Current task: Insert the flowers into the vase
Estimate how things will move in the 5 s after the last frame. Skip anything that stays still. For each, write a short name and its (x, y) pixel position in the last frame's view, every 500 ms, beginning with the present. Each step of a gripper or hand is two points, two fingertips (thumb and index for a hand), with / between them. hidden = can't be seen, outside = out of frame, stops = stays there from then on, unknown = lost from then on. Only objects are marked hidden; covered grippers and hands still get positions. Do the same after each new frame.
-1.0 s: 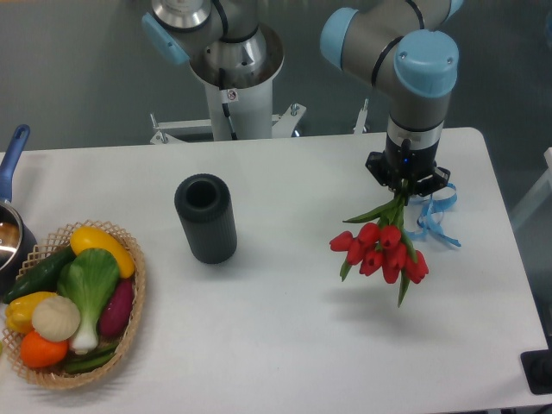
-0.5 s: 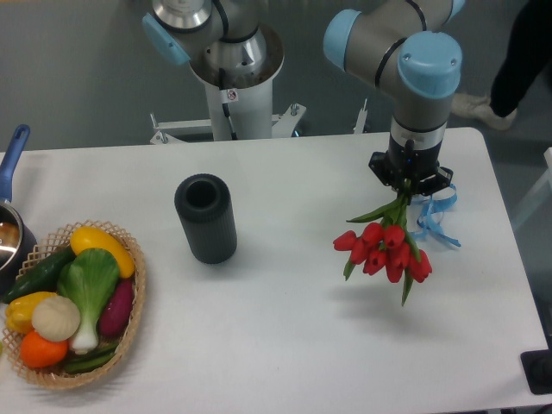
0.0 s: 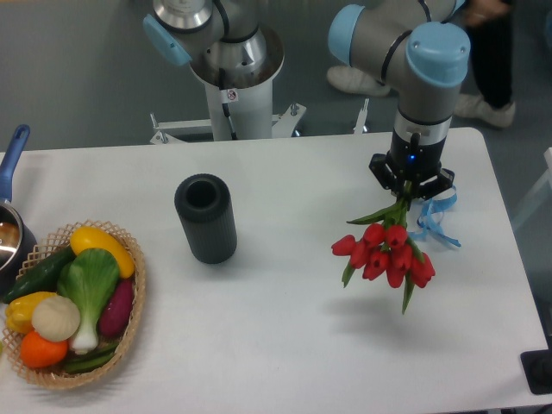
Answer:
red tulip bouquet: (387, 248) (352, 261) (288, 220) (226, 146) (205, 107) (185, 101) (182, 118) (185, 149) (189, 179) (187, 175) (186, 173)
gripper: (402, 203)/(402, 203) (365, 227)/(365, 226) (306, 236)/(305, 235) (231, 174)/(230, 174) (213, 146)/(211, 145) (188, 141)/(187, 140) (188, 153)/(186, 151) (195, 182)/(189, 176) (198, 197)/(183, 182) (211, 202)/(180, 171) (218, 202)/(183, 168)

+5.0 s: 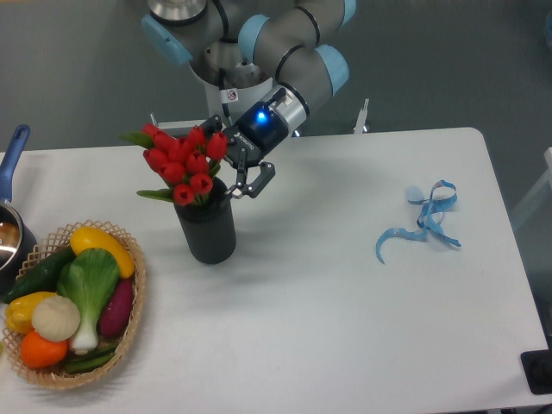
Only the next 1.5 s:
red tulip bouquet: (186, 173) (195, 168) (188, 152) (202, 151)
human hand: outside outside (184, 320)/(221, 303) (182, 267)/(241, 248)
gripper: (218, 202)/(183, 168) (243, 204)/(206, 173) (303, 182)/(259, 161) (365, 163)/(314, 149)

